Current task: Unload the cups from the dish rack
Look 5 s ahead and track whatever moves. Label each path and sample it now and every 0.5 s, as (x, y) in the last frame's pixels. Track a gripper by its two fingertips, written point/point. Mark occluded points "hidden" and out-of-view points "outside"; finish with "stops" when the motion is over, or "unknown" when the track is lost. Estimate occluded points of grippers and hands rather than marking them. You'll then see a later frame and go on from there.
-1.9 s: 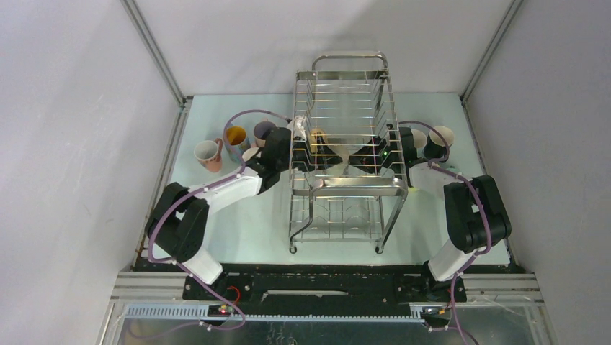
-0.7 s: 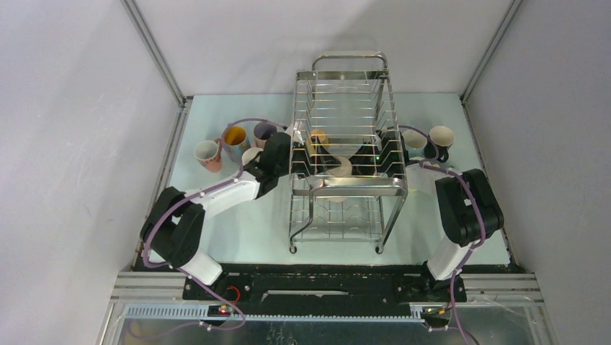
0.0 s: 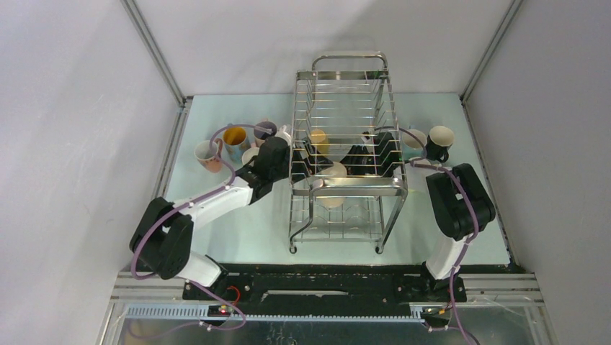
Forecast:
cream patterned mug: (332, 185) (328, 186) (328, 186) (328, 186) (328, 187) (324, 189) stops
robot's left gripper: (313, 172)/(331, 163) (310, 172)/(328, 159) (312, 174)/(330, 163) (311, 176)/(328, 167) (305, 183)/(322, 175) (310, 189)/(324, 181) (300, 190)/(315, 179) (295, 187)/(311, 176) (289, 179)/(304, 167) (295, 171)/(305, 150) (304, 185)/(311, 160)
robot's right gripper: (329, 172)/(332, 175) (325, 173)/(328, 176) (337, 169)/(340, 171) (345, 177)/(348, 180) (340, 177)/(343, 180) (334, 178)/(337, 181) (327, 176)/(330, 178) (327, 178)/(331, 180) (328, 180)/(331, 182) (331, 178)/(334, 180) (333, 180)/(337, 182)

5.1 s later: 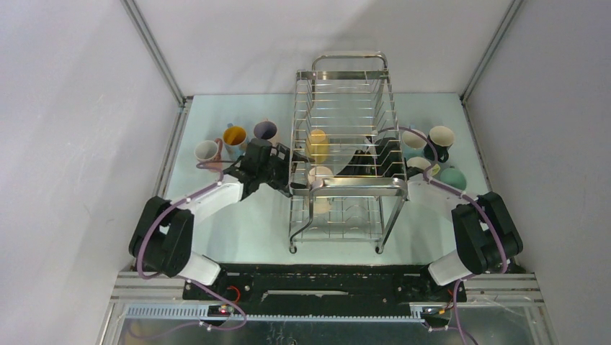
robot's left gripper: (306, 185)/(313, 161) (315, 186)/(321, 165) (320, 184)/(324, 168) (324, 178)/(325, 171) (324, 173)/(325, 171) (323, 172)/(324, 171) (324, 171)/(325, 170) (328, 171)/(329, 170) (334, 171)/(334, 170) (338, 169)/(338, 169) (339, 169)/(339, 168)

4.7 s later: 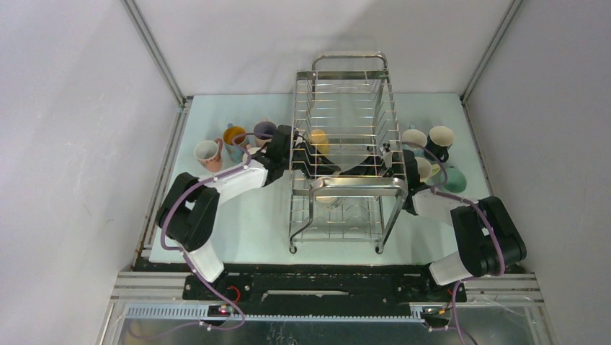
cream patterned mug: (328, 190) (328, 190) (328, 190) (328, 190) (329, 190) (335, 191) (341, 192) (342, 193) (342, 193) (342, 197) (342, 200)

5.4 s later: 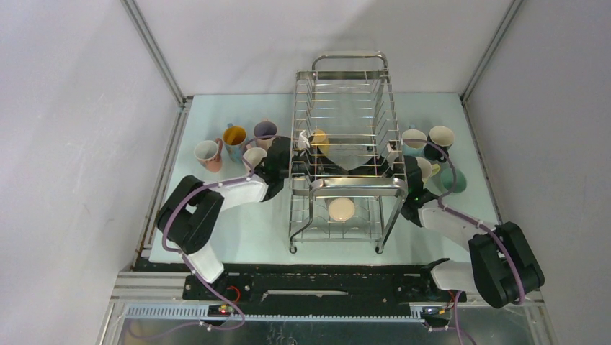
cream patterned mug: (341, 202) (339, 202) (338, 203) (337, 203) (336, 202) (335, 201) (334, 197) (333, 192) (333, 187) (335, 180) (341, 173)
robot's left gripper: (347, 172)/(347, 172) (348, 171)/(348, 171) (348, 178)/(348, 178) (348, 178)/(348, 178) (348, 178)/(348, 178) (348, 176)/(348, 176) (345, 174)/(345, 174) (346, 168)/(345, 165) (345, 160)/(344, 154) (338, 158)/(338, 150) (329, 156)/(331, 147)
robot's right gripper: (344, 174)/(346, 175) (355, 170)/(358, 173) (361, 165)/(365, 167) (355, 172)/(355, 172) (350, 179)/(348, 178) (349, 182)/(347, 181) (349, 181)/(349, 181) (348, 181)/(348, 181) (347, 177)/(347, 177) (347, 173)/(347, 173) (349, 168)/(349, 168)

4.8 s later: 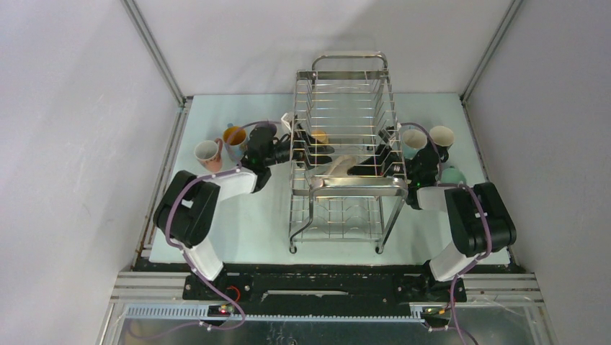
cream patterned mug: (337, 174) (346, 172) (355, 170) (366, 170) (382, 174) (421, 200) (443, 215) (453, 221) (462, 224) (469, 226) (471, 224)
robot's left gripper: (332, 158)/(333, 149) (327, 156)/(330, 147) (320, 162)/(325, 151) (300, 169)/(312, 156) (284, 176)/(299, 166) (280, 179)/(297, 172) (278, 181)/(296, 176) (277, 182)/(295, 177) stops
robot's right gripper: (348, 170)/(348, 170) (355, 164)/(355, 164) (368, 162)/(368, 162) (378, 162)/(378, 162) (393, 169)/(393, 169) (422, 186)/(422, 186) (447, 204)/(447, 204) (451, 203)/(451, 203) (469, 209)/(469, 209) (477, 212)/(477, 212) (475, 210)/(475, 210)

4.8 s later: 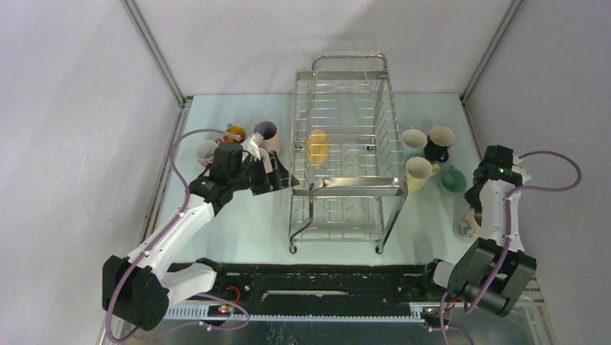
robot's left gripper: (279, 187)/(297, 182) (278, 187)/(297, 182) (278, 187)/(296, 182) (277, 182)/(297, 175) (294, 162)/(311, 155) (306, 157)/(317, 153) (310, 156)/(320, 155) (315, 156)/(323, 154) (322, 160)/(329, 159) (326, 158)/(328, 157) (330, 150)/(330, 150)
robot's right gripper: (477, 211)/(477, 211) (470, 203)/(475, 208) (462, 176)/(479, 192) (411, 145)/(431, 161) (395, 139)/(409, 153) (390, 143)/(403, 156) (389, 144)/(402, 156) (388, 147)/(400, 159) stops

